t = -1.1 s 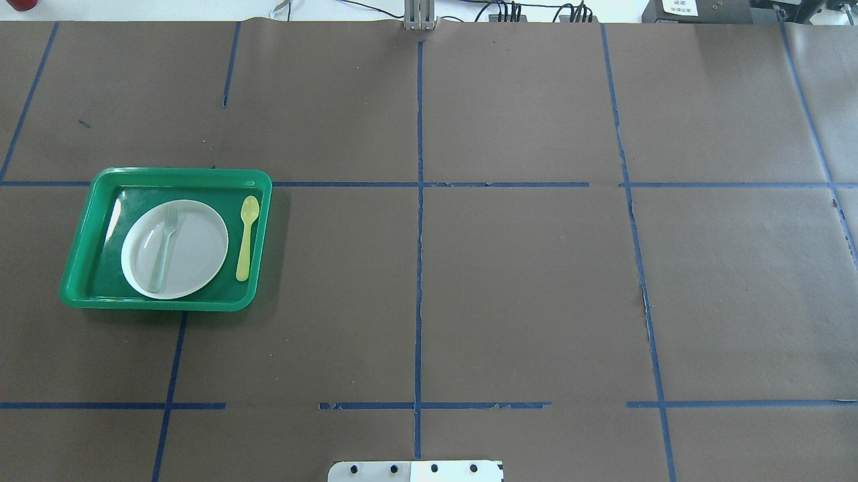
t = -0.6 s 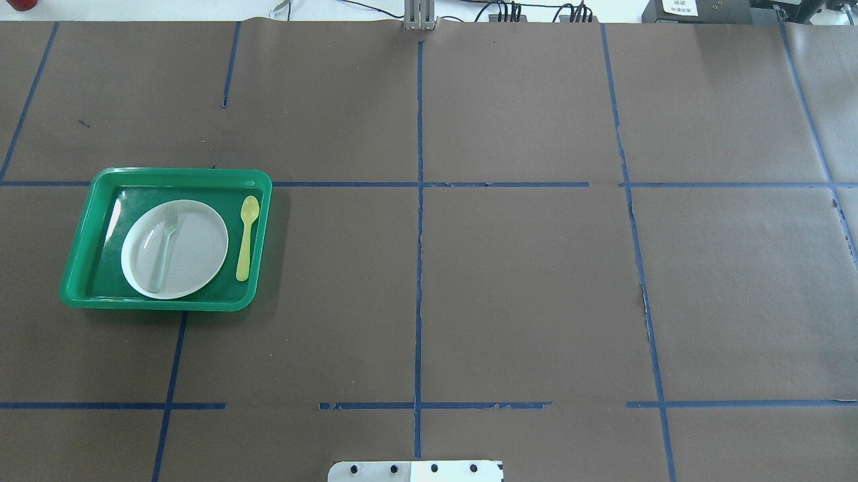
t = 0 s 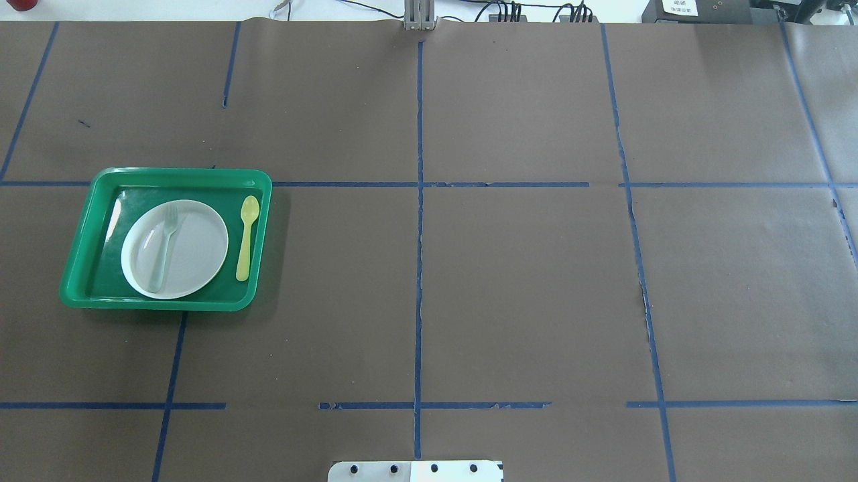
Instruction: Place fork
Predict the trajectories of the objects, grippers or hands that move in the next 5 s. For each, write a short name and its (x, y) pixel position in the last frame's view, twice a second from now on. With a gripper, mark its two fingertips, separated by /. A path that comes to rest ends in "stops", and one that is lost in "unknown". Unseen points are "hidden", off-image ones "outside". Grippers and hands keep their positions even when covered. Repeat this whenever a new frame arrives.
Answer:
pale green plastic fork: (165, 249) (165, 249) (165, 249) (165, 249) (165, 249) (165, 249) (164, 249) (158, 248) (121, 244) (110, 237) (108, 218)
robot's left gripper: outside outside (75, 216)/(116, 223) (125, 230)/(165, 237) (142, 240)/(179, 244) (150, 246)/(183, 248) (156, 249)/(178, 251) (161, 248)/(169, 248) (122, 247)/(129, 248) (109, 237)/(117, 238) (106, 217)/(113, 218)

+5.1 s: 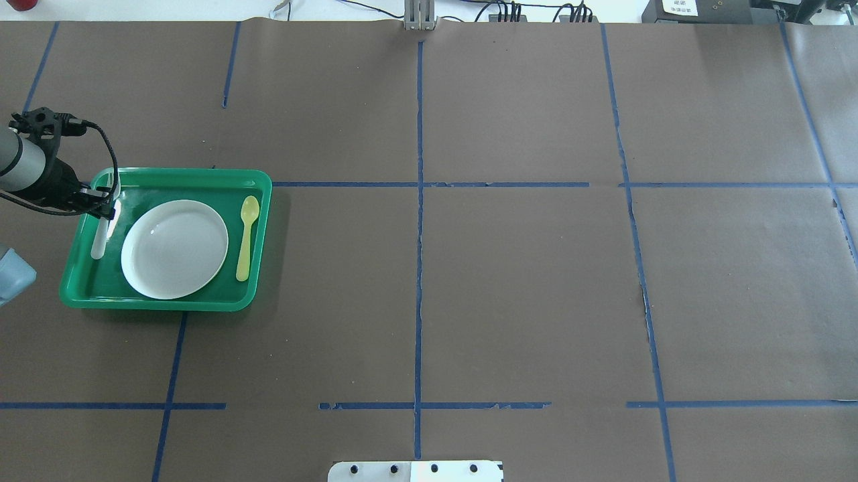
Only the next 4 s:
robot's left gripper: (106, 217)/(114, 218) (104, 219)/(113, 219) (73, 202)/(116, 205) outside/(3, 175) outside outside outside outside outside

